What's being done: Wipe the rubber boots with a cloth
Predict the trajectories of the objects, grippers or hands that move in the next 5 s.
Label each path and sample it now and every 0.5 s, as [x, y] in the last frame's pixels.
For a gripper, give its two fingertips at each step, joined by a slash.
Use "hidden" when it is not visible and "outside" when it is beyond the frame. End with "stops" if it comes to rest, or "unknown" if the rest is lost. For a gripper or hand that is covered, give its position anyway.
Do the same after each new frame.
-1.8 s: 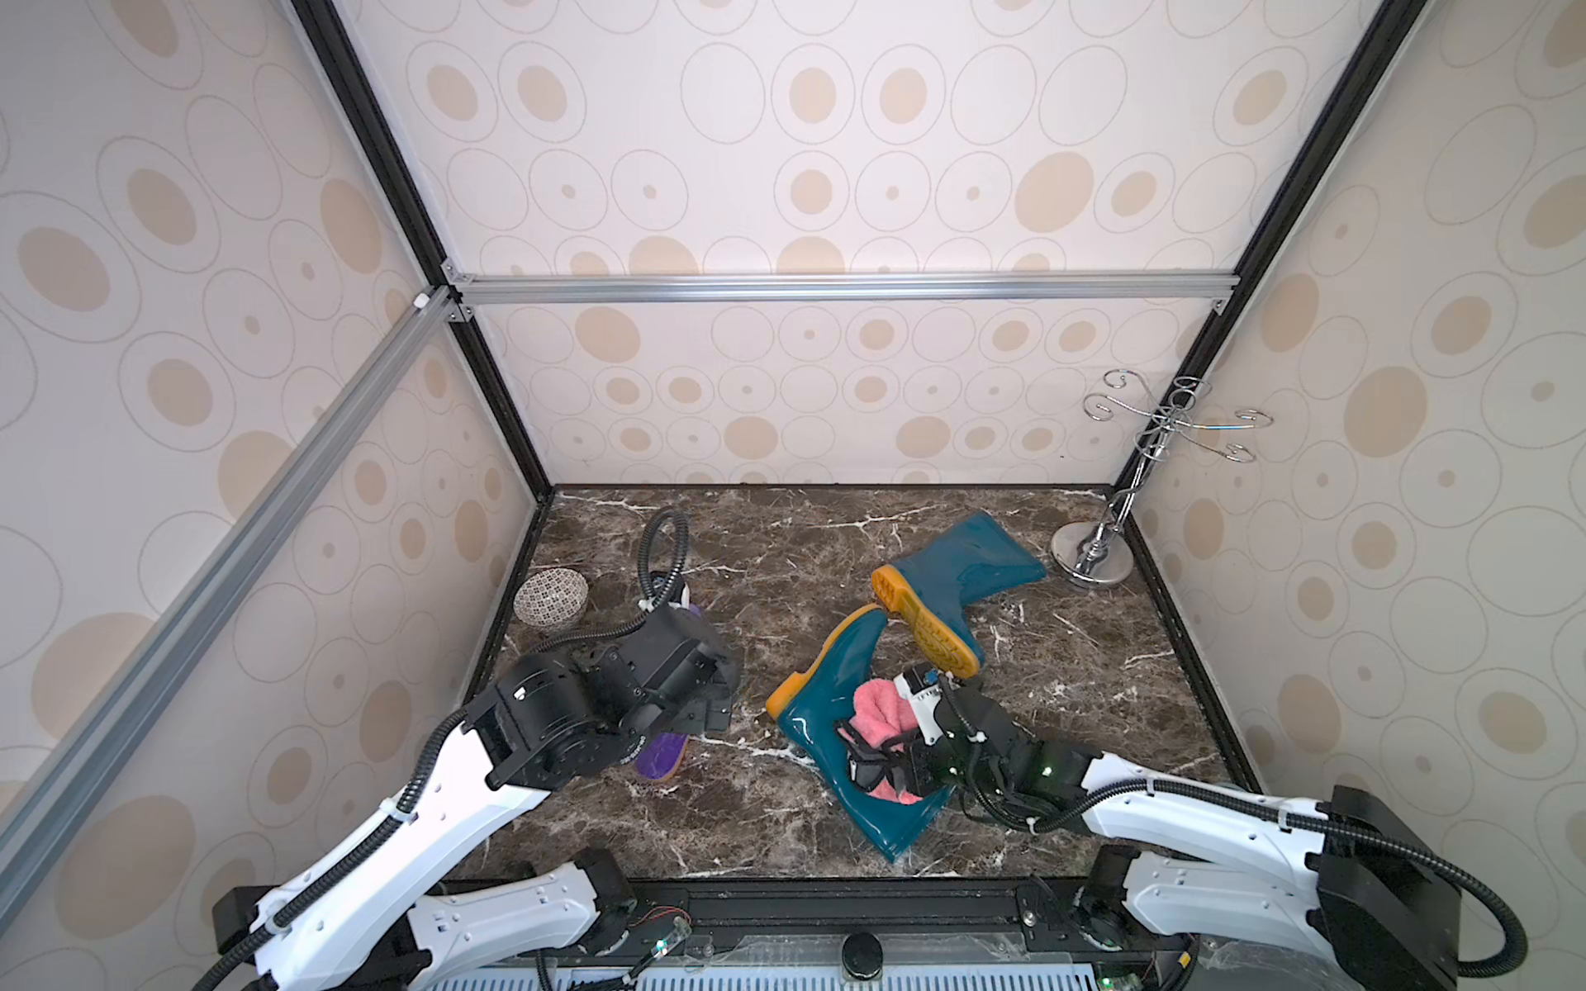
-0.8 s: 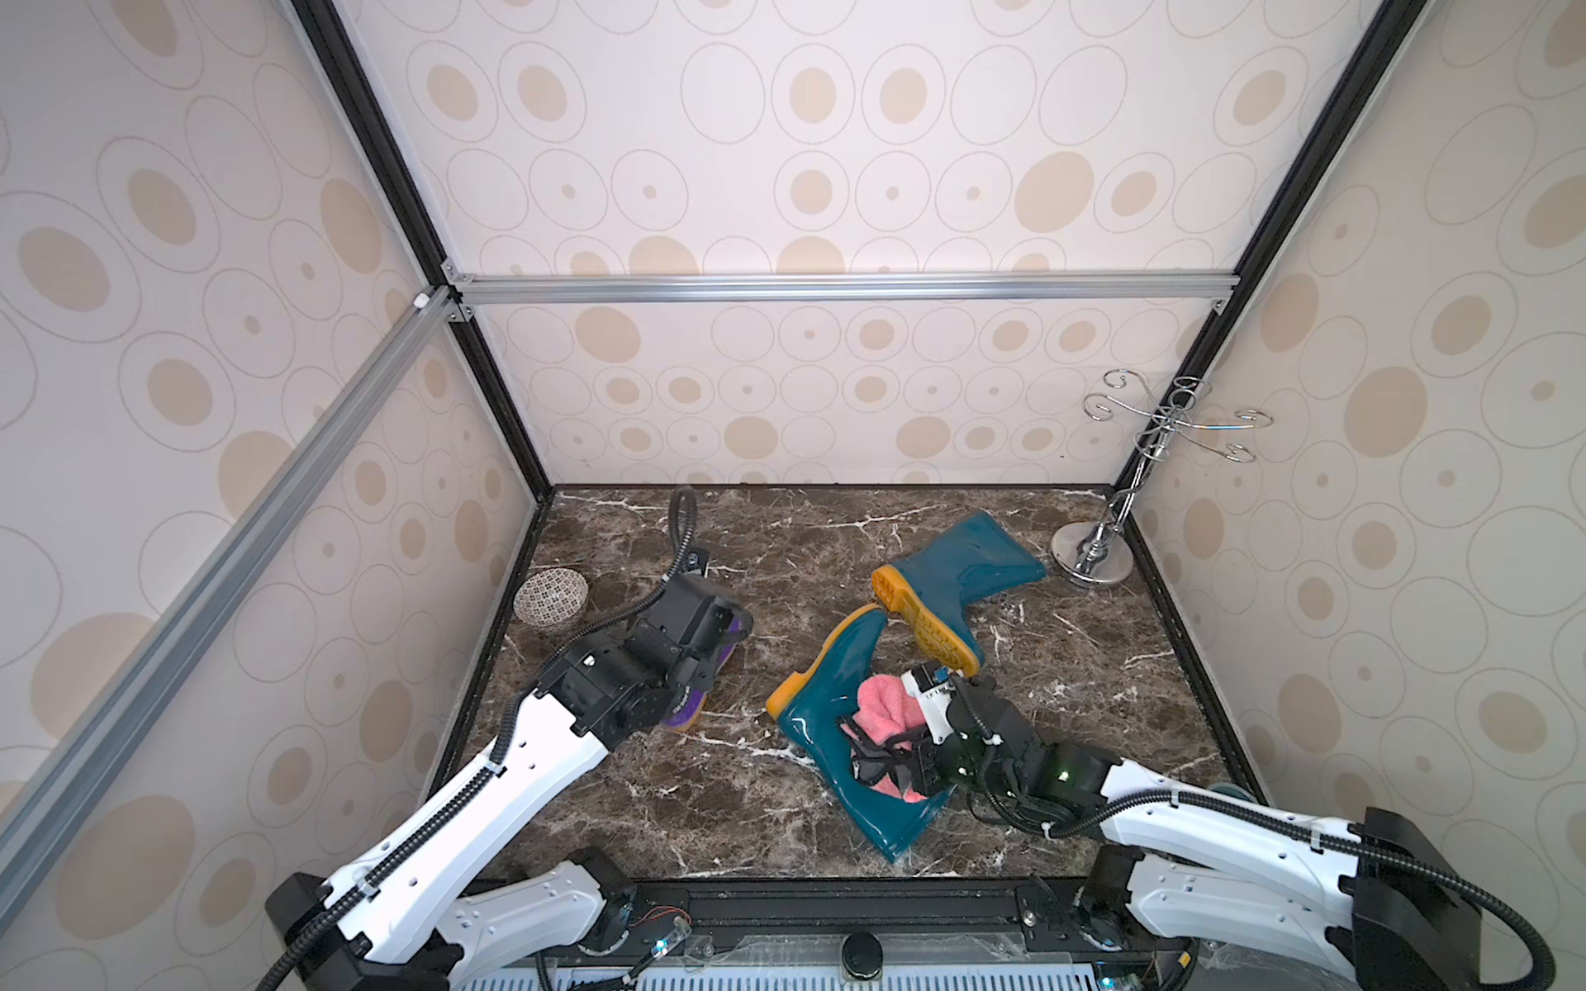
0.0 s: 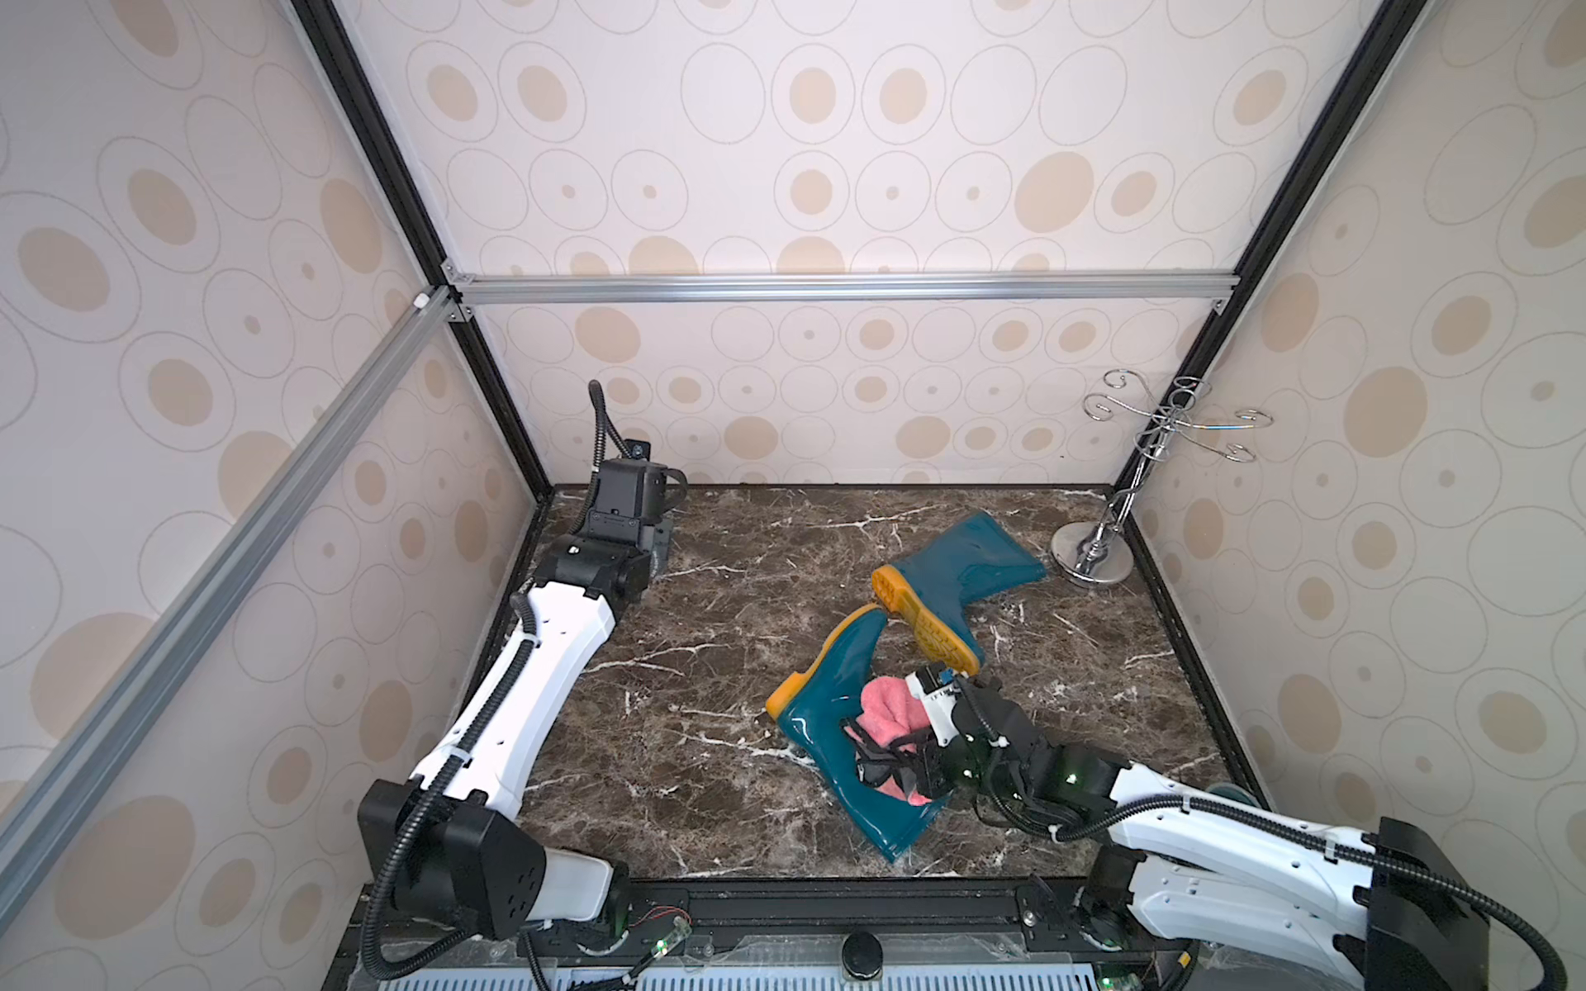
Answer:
teal rubber boot: [855, 736] [855, 736] [855, 736] [855, 736] [855, 736] [855, 736] [861, 736] [864, 732] [862, 711] [860, 691] [860, 686]
pink cloth: [895, 736] [895, 736] [895, 736] [895, 736] [895, 736] [915, 715] [899, 728] [873, 700] [863, 657] [852, 614] [845, 605]
left gripper: [649, 508]/[634, 503] [689, 503]/[677, 498] [688, 505]/[675, 500] [687, 508]/[674, 503] [677, 503]/[649, 494] [769, 616]/[758, 581] [793, 711]/[792, 672] [805, 730]/[800, 686] stops
right gripper: [845, 726]/[860, 768] [845, 726]/[860, 768] [845, 726]/[860, 768] [845, 726]/[860, 768] [845, 726]/[860, 768] [866, 705]/[876, 750] [851, 716]/[865, 761] [827, 691]/[844, 732] [824, 650]/[840, 687] [820, 609]/[835, 642] [805, 585]/[823, 627]

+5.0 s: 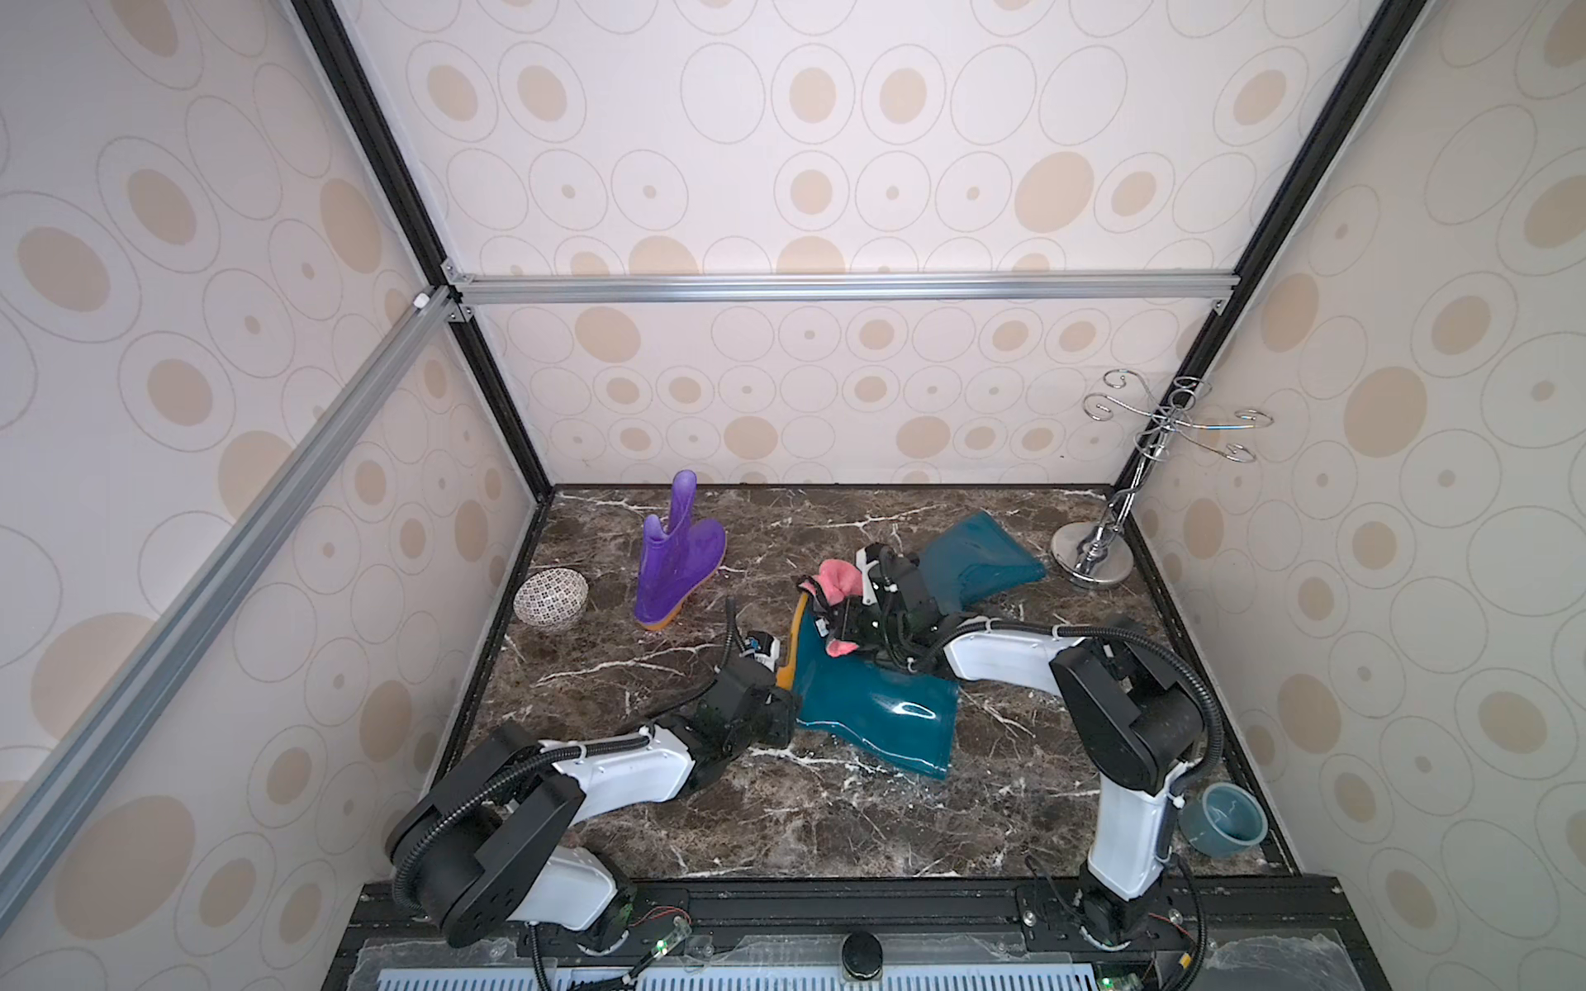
pink cloth: [845, 605] [825, 681] [814, 626] [807, 609] [810, 645] [823, 664] [919, 694] [891, 690] [857, 631] [897, 679] [912, 713]
right gripper: [805, 585]/[823, 627] [793, 686]/[810, 709] [778, 623]/[796, 647] [768, 604]/[788, 628] [772, 647]/[793, 671] [782, 663]/[801, 691] [872, 687]/[888, 719] [855, 687]/[868, 717] [822, 620]/[824, 652] [862, 670]/[860, 703] [877, 709]/[877, 741]

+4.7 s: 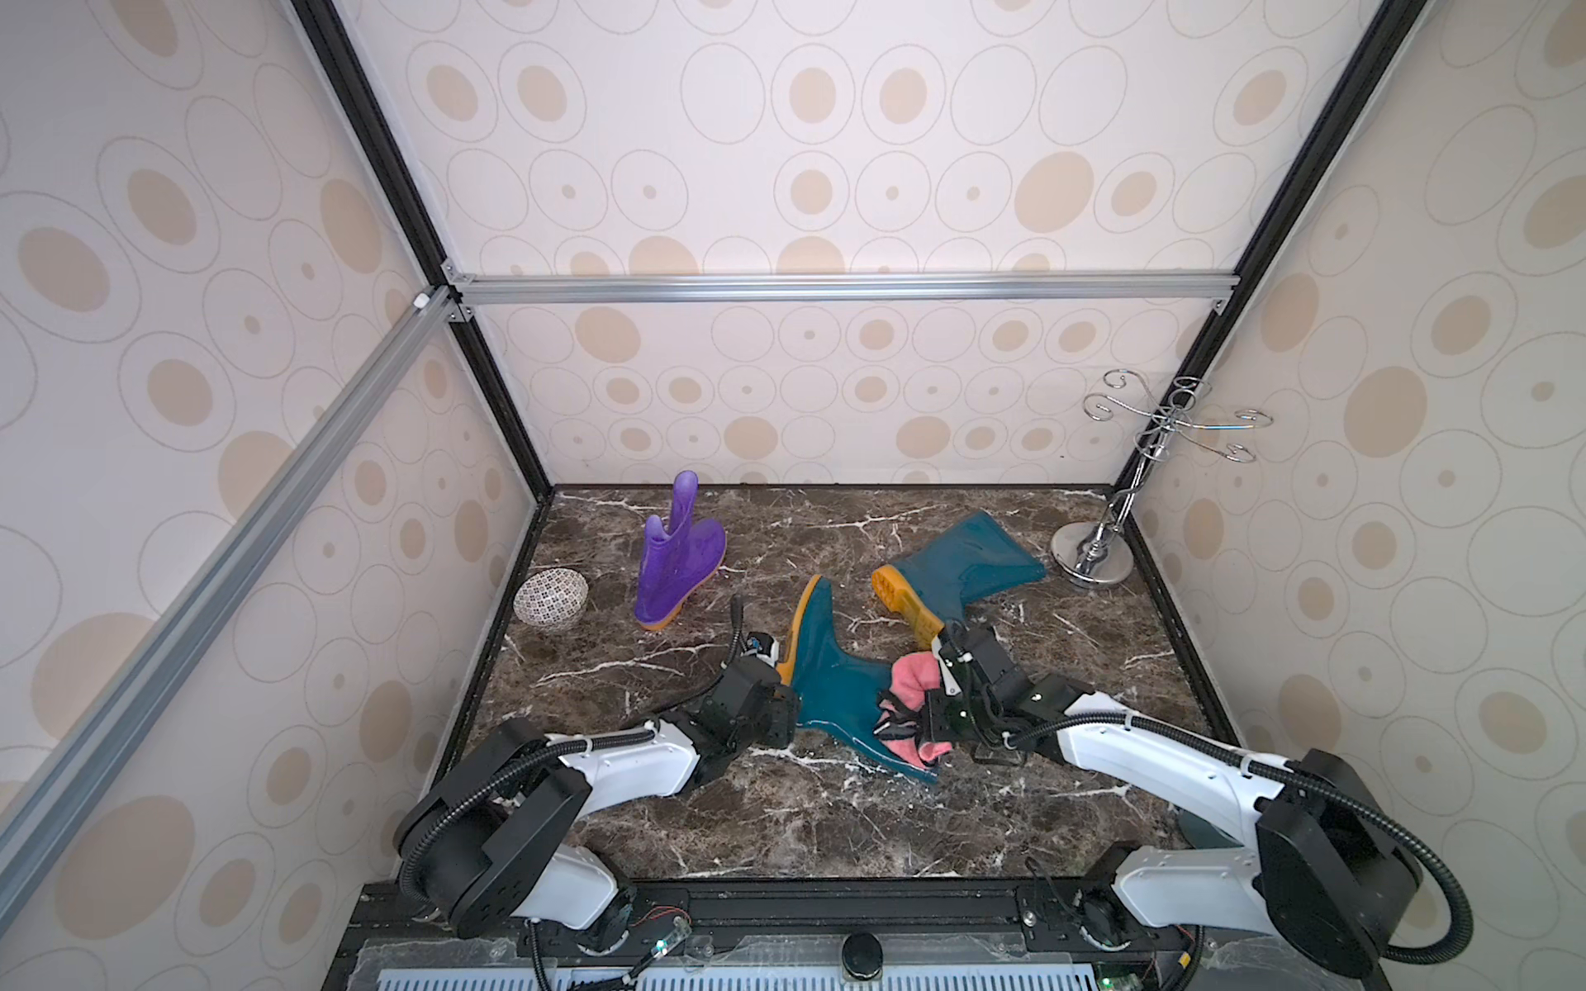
pink cloth: [917, 706] [909, 717] [900, 729] [878, 726] [863, 722] [880, 731] [853, 733] [814, 733] [834, 721] [870, 692] [870, 652]
right gripper: [882, 699]/[880, 731] [873, 715]/[875, 747] [864, 732]/[869, 764] [842, 731]/[851, 764] [824, 725]/[828, 755] [836, 731]/[845, 761] [811, 726]/[821, 759] [775, 717]/[785, 753] [794, 710]/[804, 743] [828, 691]/[841, 722] [830, 652]/[848, 688]

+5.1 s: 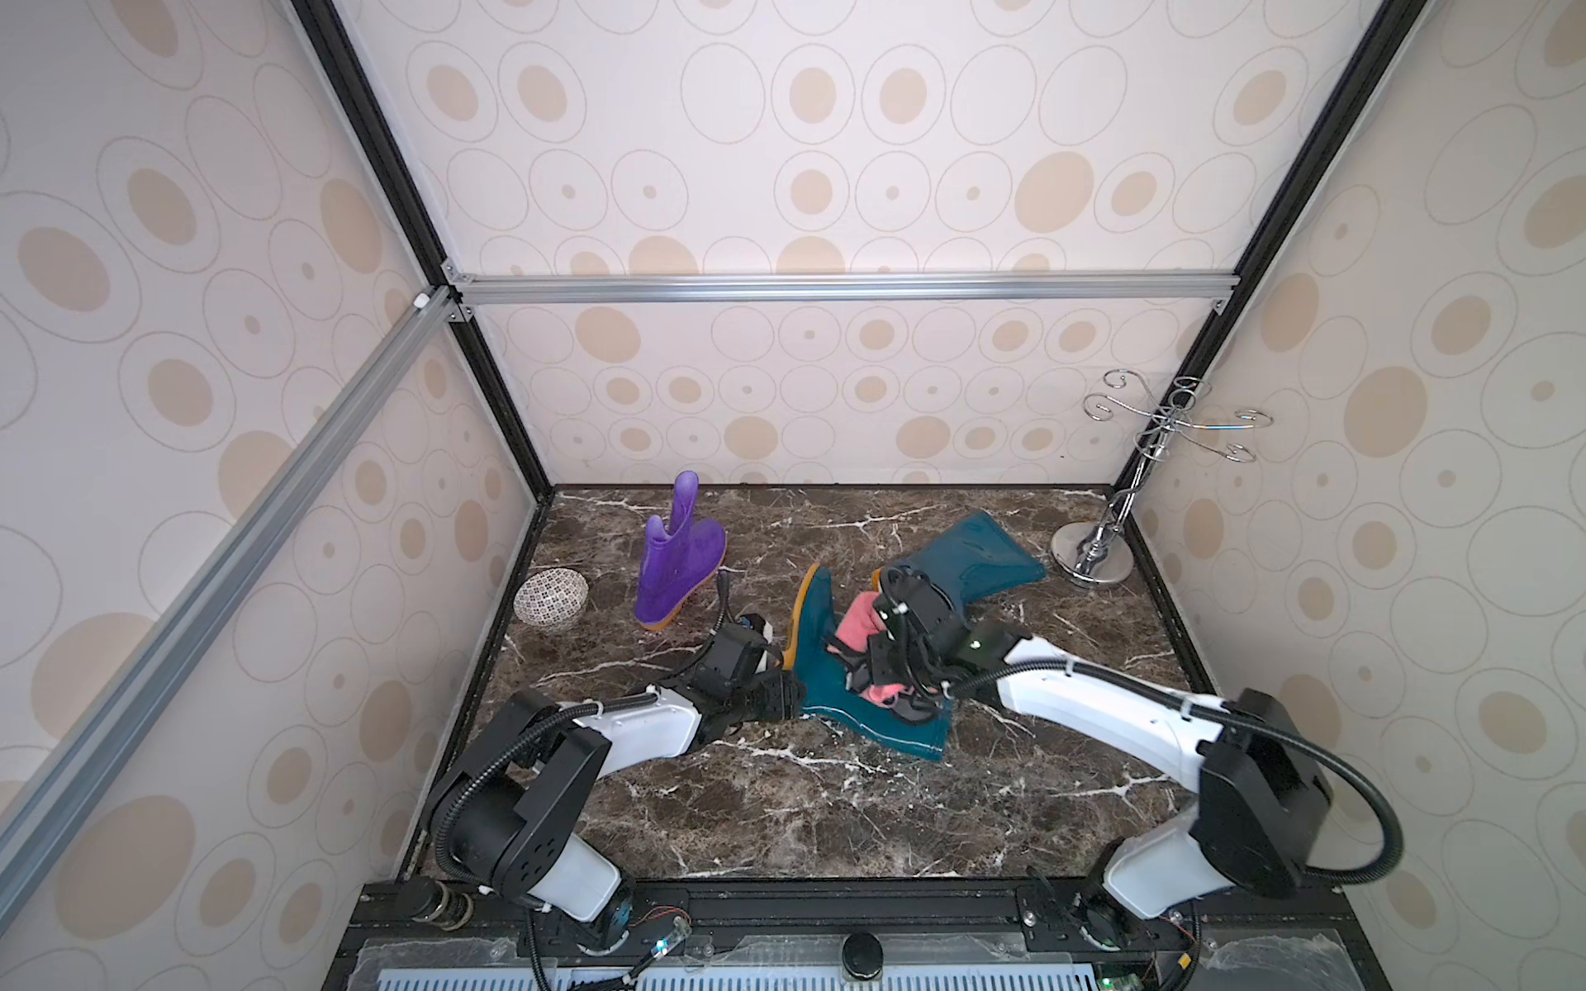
teal rubber boot: [855, 676] [856, 696] [857, 715] [852, 728] [848, 736] [848, 735] [848, 732] [848, 731] [848, 729] [853, 724] [860, 718]
pink cloth: [870, 644] [891, 662] [913, 680] [903, 722] [880, 742] [858, 732] [878, 773] [887, 737] [899, 674] [896, 674] [882, 718]
right gripper: [830, 644]/[850, 681] [850, 655]/[867, 690] [871, 667]/[884, 699] [859, 715]/[875, 743] [835, 742]/[857, 767] [817, 736]/[842, 761] [830, 784]/[856, 806] [838, 737]/[861, 764] [859, 663]/[877, 695] [857, 666]/[878, 694] [837, 717]/[864, 737]

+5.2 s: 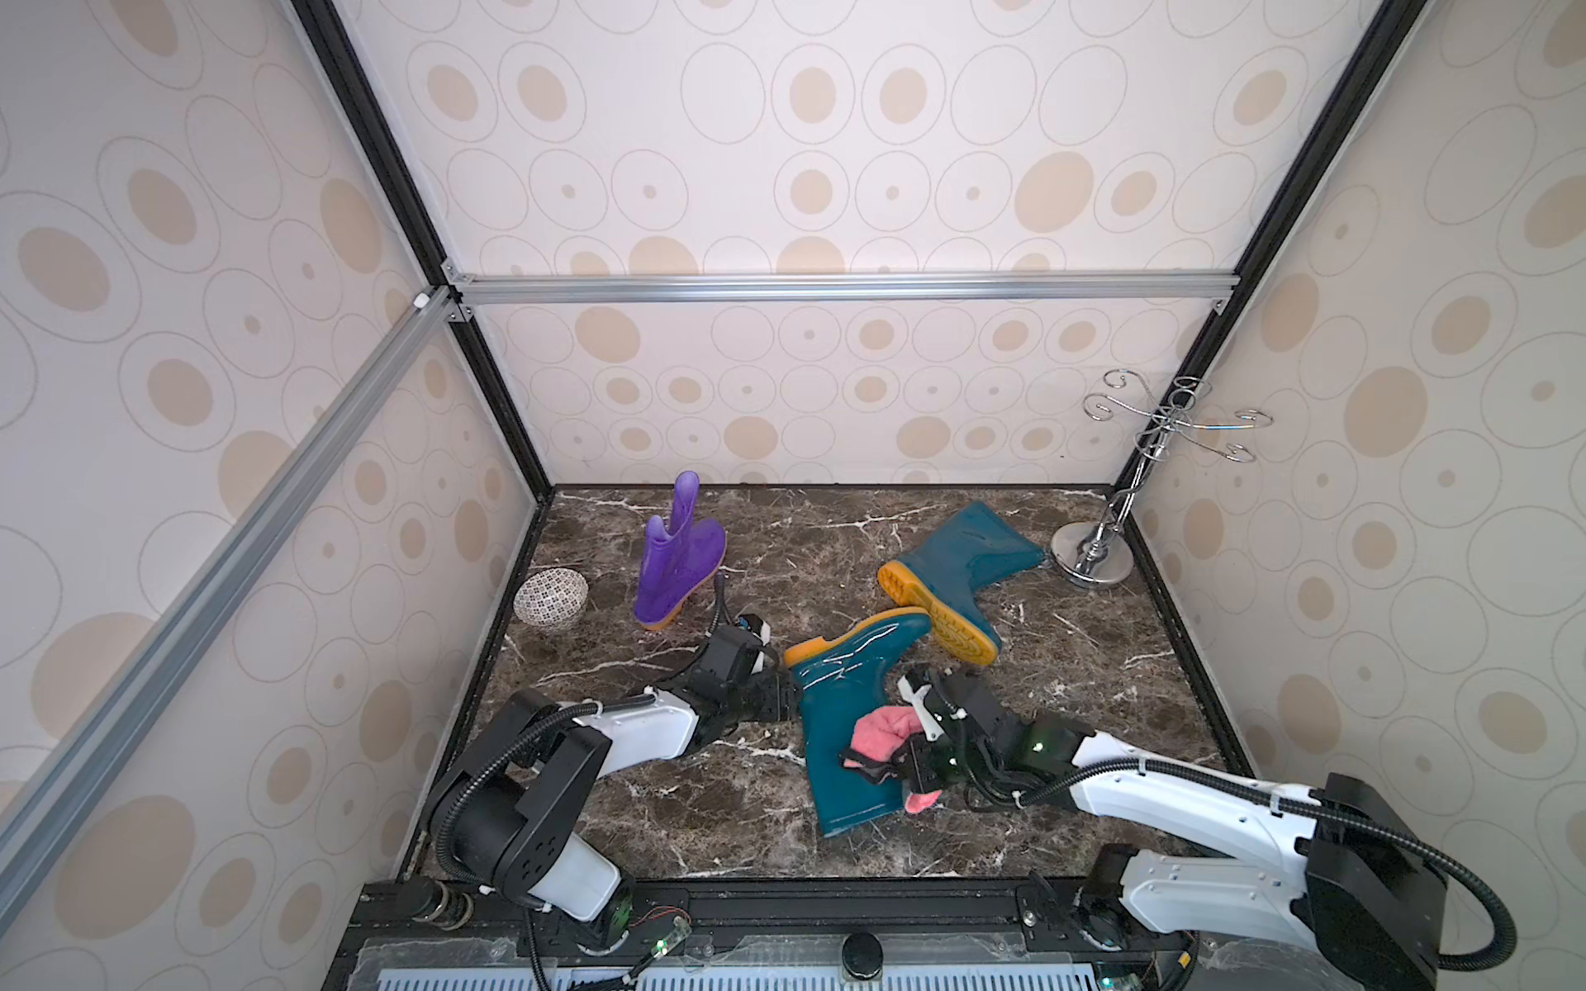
teal rubber boot: [860, 718] [860, 718] [860, 718] [860, 715] [860, 712] [859, 703] [865, 689] [901, 704] [937, 718] [934, 696] [889, 696]
pink cloth: [892, 753] [934, 701] [979, 654] [1011, 651] [1033, 649] [1045, 649] [1059, 648] [1088, 644] [1118, 639] [1100, 642] [1007, 650]
left gripper: [800, 711]/[793, 666] [813, 751]/[810, 709] [833, 825]/[835, 783] [888, 839]/[884, 796] [917, 837]/[910, 799] [919, 813]/[911, 783] [924, 772]/[917, 750] [937, 728]/[927, 712] [949, 684]/[937, 674] [904, 704]/[892, 699] [830, 704]/[818, 707]
right gripper: [845, 756]/[872, 775] [882, 709]/[912, 733] [914, 649]/[952, 681] [948, 647]/[987, 680] [969, 645]/[1009, 679] [978, 643]/[1018, 678] [989, 638]/[1029, 675] [1018, 631]/[1057, 670] [1046, 624]/[1085, 664] [1028, 627]/[1068, 664] [950, 645]/[988, 678]

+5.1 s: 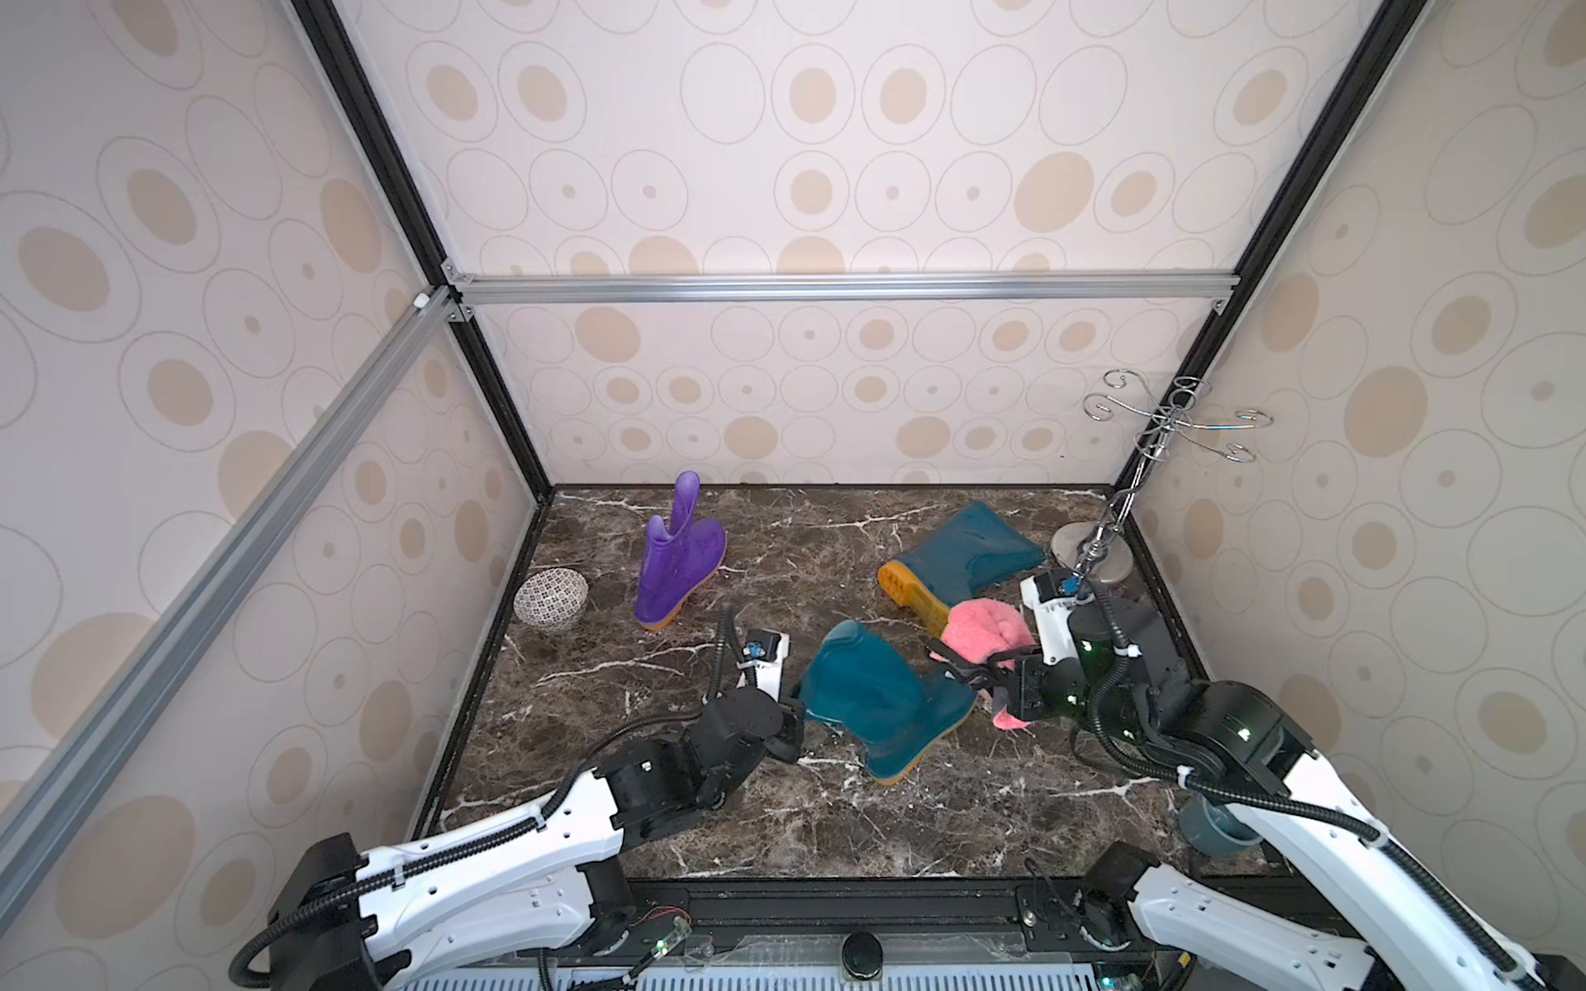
teal rubber boot: [880, 696] [850, 701] [835, 736] [838, 722] [841, 709] [842, 701] [845, 702] [851, 703] [855, 704] [850, 703] [842, 702]
pink cloth: [989, 652] [944, 657] [895, 669] [888, 658] [881, 648] [878, 643] [880, 645] [881, 646] [882, 647] [865, 661] [835, 686]
left gripper: [815, 704]/[803, 709] [778, 723]/[766, 731] [763, 775]/[756, 790] [769, 767]/[764, 783] [775, 758]/[771, 775] [785, 753]/[783, 771] [799, 753]/[796, 771] [809, 753]/[804, 771] [815, 752]/[810, 770] [805, 754]/[799, 771] [787, 760]/[781, 777]
right gripper: [934, 649]/[971, 681] [887, 649]/[914, 681] [842, 666]/[870, 694] [839, 657]/[866, 682] [835, 647]/[862, 671] [834, 643]/[861, 665] [836, 645]/[863, 667] [837, 646]/[864, 668] [838, 648]/[865, 669] [819, 667]/[848, 686] [787, 698]/[820, 716]

